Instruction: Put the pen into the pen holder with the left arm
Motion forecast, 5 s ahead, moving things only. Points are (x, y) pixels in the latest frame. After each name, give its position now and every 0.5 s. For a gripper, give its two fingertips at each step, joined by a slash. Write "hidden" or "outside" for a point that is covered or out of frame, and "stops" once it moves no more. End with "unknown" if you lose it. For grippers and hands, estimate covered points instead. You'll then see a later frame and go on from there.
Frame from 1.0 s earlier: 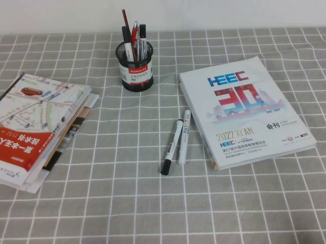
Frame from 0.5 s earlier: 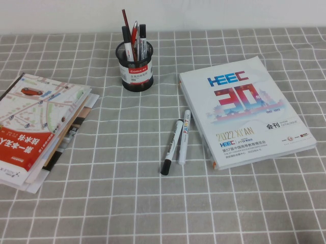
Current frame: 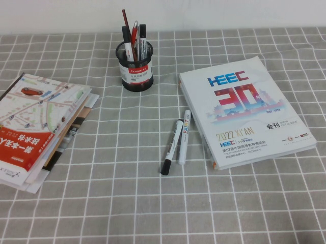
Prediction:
white marker with black cap: (172, 147) (172, 147) (172, 147) (172, 147) (172, 147) (172, 147) (171, 147) (165, 145) (163, 136) (154, 88) (127, 37)
robot's left gripper: outside outside outside (24, 172)/(24, 172) (115, 140)/(115, 140) (165, 134)/(165, 134) (169, 138)/(173, 140) (165, 139)/(175, 144) (164, 142)/(168, 144) (162, 83)/(167, 86) (115, 23)/(120, 24)

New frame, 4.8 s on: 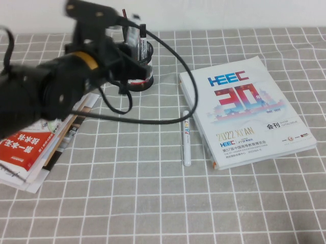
white marker with black cap: (132, 45) (121, 26) (117, 17) (120, 28) (119, 37) (120, 41) (121, 44) stops
robot's left gripper: (128, 49)/(133, 51) (110, 11)/(116, 12) (120, 7)/(124, 7) (116, 27)/(121, 27) (119, 29)/(123, 29) (112, 33)/(122, 35) outside outside outside outside outside

